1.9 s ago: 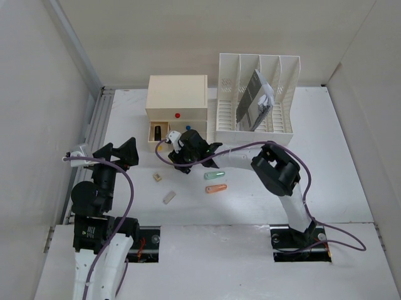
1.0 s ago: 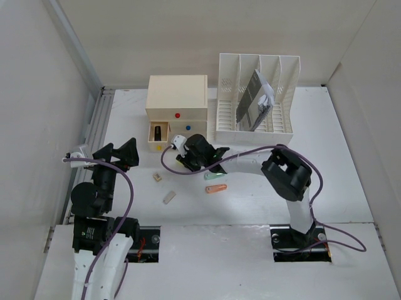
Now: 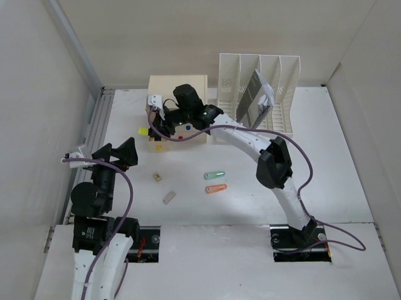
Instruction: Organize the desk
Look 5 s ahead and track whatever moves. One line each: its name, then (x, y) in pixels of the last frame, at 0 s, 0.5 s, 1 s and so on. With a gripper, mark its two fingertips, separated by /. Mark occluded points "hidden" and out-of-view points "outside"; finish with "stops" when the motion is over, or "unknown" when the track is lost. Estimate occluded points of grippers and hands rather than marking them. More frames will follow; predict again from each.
robot's right gripper: (149, 136)/(149, 131) (149, 129)/(149, 124) (151, 132)/(151, 127) (154, 140)/(154, 134) (152, 139)/(152, 133) (150, 134)/(150, 134) (141, 136)/(141, 136) (145, 139)/(145, 139) (147, 148)/(147, 148) (159, 132)/(159, 132) (161, 124)/(161, 124)

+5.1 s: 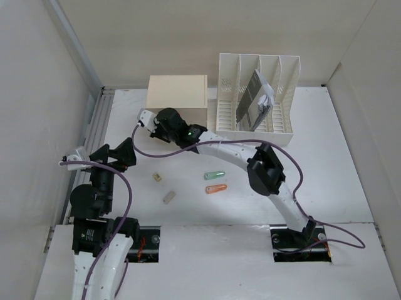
drawer with blue knob: (188, 127) (188, 127) (188, 127) (188, 127) (188, 127) (188, 128) (188, 133) (187, 136) stops
robot's left gripper: (107, 143)/(129, 137) (125, 140)/(125, 139) (169, 147)/(170, 146) (181, 139)/(185, 136) (186, 127)/(188, 124) (188, 127)/(189, 125) (188, 142)/(189, 141) (182, 151)/(191, 143) (166, 136)/(176, 137) (144, 139)/(163, 143) (140, 141)/(161, 146)
robot's right gripper: (160, 129)/(160, 129) (191, 144)/(191, 144) (231, 106)/(231, 106) (233, 106)/(233, 106) (233, 109)/(233, 109) (236, 108)/(236, 108) (235, 110)/(235, 110) (225, 134)/(226, 126) (213, 169)/(211, 163) (215, 177)/(213, 170) (214, 175)/(214, 172)

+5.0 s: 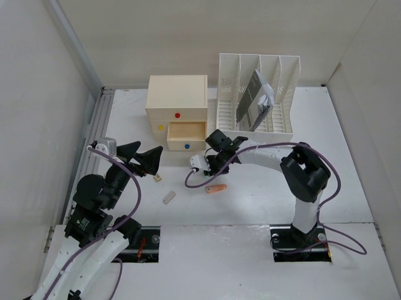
green translucent cutter: (214, 175) (203, 158) hidden hidden (189, 134) (189, 134) (189, 134) (189, 134) (189, 134) hidden hidden
robot's right gripper: (214, 175)/(213, 172) (198, 163)/(197, 160) (186, 139)/(186, 135) (187, 137)/(189, 127) (199, 168)/(198, 165) (209, 188)/(205, 179) (209, 193)/(205, 184) (210, 192)/(209, 188) (191, 172)/(190, 167) (181, 136)/(181, 131) (184, 130)/(184, 130)

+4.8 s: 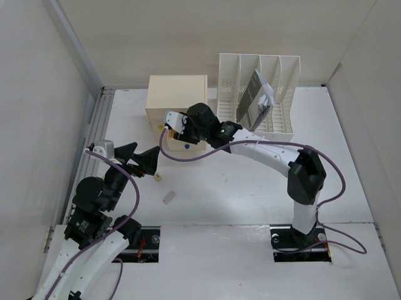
drawer with blue knob: (187, 136) (187, 136) (187, 136) (187, 137) (187, 136) (188, 129) stops
robot's left gripper: (136, 142)/(158, 146) (136, 142)/(158, 146) (136, 142)/(158, 146) (136, 142)/(158, 146) (136, 142)/(158, 146) (136, 142)/(158, 146) (151, 153)/(166, 150) (171, 154)/(175, 152) (177, 144)/(181, 140) (178, 139)/(181, 136) (178, 142)/(179, 141)
robot's right gripper: (184, 134)/(187, 124) (182, 138)/(182, 138) (181, 140)/(181, 140) (180, 142)/(180, 142) (184, 154)/(184, 154) (192, 134)/(192, 134) (196, 128)/(196, 128) (212, 104)/(219, 93) (217, 112)/(222, 101) stops

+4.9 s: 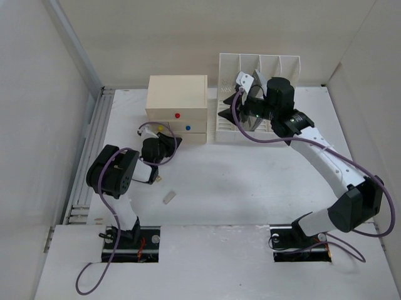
robot's left gripper: (179, 140)/(180, 138) (176, 157)/(180, 153) (172, 142)/(175, 140) (142, 126)/(150, 122) (109, 142)/(128, 137) (110, 145)/(130, 140) stops
robot's right gripper: (218, 113)/(222, 103) (216, 117)/(220, 107) (216, 117)/(219, 109) (189, 166)/(188, 159) (176, 199)/(172, 190) (173, 201)/(169, 194) (172, 186)/(172, 185) (186, 139)/(187, 136) (190, 136)/(190, 134) (190, 137)/(192, 131) (170, 157)/(170, 155)

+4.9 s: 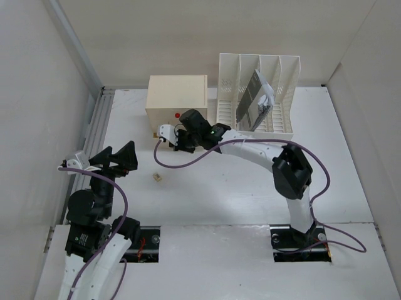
robot's right gripper: (176, 148)/(176, 148) (166, 190)/(164, 183) (160, 183)/(159, 174) (158, 182)/(157, 172) (156, 179)/(156, 174) (174, 158)/(174, 152) (186, 135)/(188, 130) (187, 135)/(188, 129) (188, 135)/(189, 128) (188, 134)/(189, 128) (189, 137)/(189, 131)

